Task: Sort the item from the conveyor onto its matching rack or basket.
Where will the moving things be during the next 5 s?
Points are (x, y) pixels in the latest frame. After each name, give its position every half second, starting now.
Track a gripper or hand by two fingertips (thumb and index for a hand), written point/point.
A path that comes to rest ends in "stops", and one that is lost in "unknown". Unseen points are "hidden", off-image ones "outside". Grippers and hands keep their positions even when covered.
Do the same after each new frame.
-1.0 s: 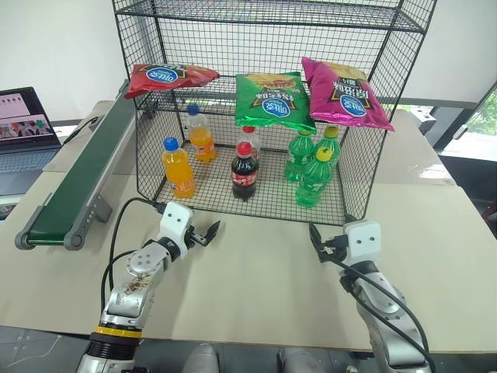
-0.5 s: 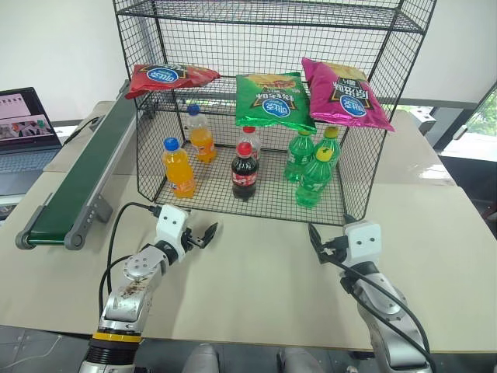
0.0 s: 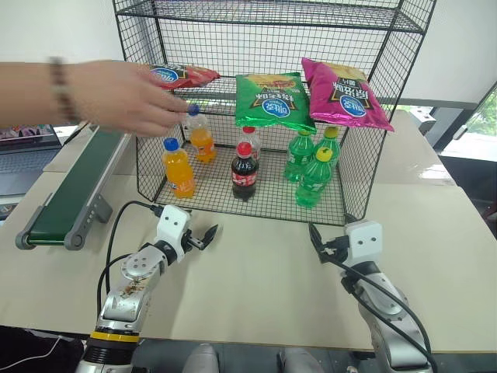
green chip bag: (273, 101) (264, 67) (66, 80) (123, 98) (113, 117) (100, 136) (91, 158) (79, 178) (67, 192) (56, 205) (106, 165)
left gripper: (218, 225)/(185, 211) (219, 225)/(186, 212) (218, 223)/(183, 209) (216, 221)/(181, 207) (183, 206)/(154, 194) (79, 193)/(75, 205) (45, 199)/(49, 225) (34, 201)/(44, 228) (36, 201)/(42, 220) (38, 201)/(39, 213) (100, 142)/(101, 152)
right gripper: (310, 222)/(347, 214) (309, 224)/(346, 215) (308, 223)/(344, 216) (307, 222)/(342, 214) (294, 222)/(325, 204) (256, 229)/(271, 188) (244, 229)/(252, 179) (241, 226)/(249, 174) (241, 220)/(250, 169) (241, 215)/(251, 164) (254, 191)/(278, 146)
human hand: (172, 87)/(189, 107) (247, 56)/(253, 45) (49, 76)/(43, 64) (114, 111)/(112, 103) outside outside outside outside outside outside outside

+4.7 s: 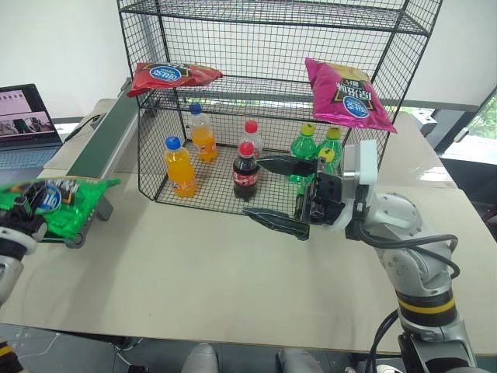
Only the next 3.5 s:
green chip bag: (53, 204) (141, 139) (229, 74) (258, 98) (259, 104) (260, 101) (265, 101) (269, 102)
red chip bag: (168, 78) (174, 81) (180, 83) (184, 82) (189, 80) stops
left gripper: (43, 183)/(43, 193) (138, 115)/(139, 125) (234, 46)/(236, 58) (256, 80)/(257, 90) (250, 87)/(252, 98) (252, 80)/(254, 92) (268, 87)/(263, 105) (287, 100)/(270, 129)
right gripper: (242, 210)/(256, 161) (262, 178)/(293, 136) (282, 146)/(330, 112) (288, 143)/(337, 110) (287, 146)/(337, 113) (287, 146)/(336, 113) (285, 147)/(334, 114) (283, 149)/(329, 118)

